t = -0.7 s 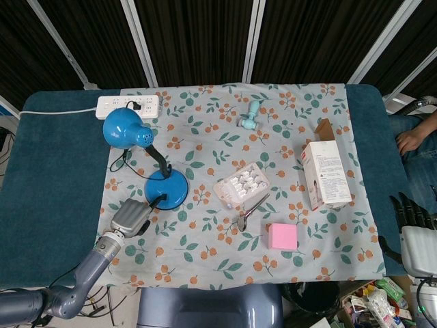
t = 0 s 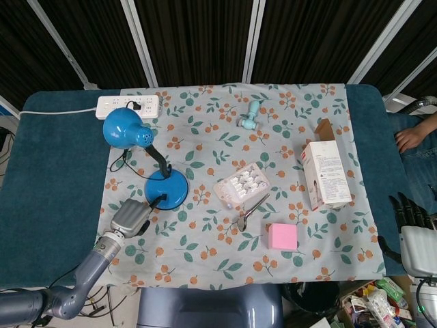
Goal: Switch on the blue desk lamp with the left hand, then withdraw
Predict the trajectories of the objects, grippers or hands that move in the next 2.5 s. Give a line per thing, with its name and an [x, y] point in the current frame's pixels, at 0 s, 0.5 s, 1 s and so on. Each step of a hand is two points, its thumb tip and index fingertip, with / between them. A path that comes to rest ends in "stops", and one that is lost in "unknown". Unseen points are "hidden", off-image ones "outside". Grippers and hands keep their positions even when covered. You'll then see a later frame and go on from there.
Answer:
left robot hand: [149, 221]/[165, 197] [149, 221]/[165, 197] [149, 222]/[165, 197] [143, 221]/[158, 192] [123, 218]/[135, 181] [76, 217]/[79, 172]

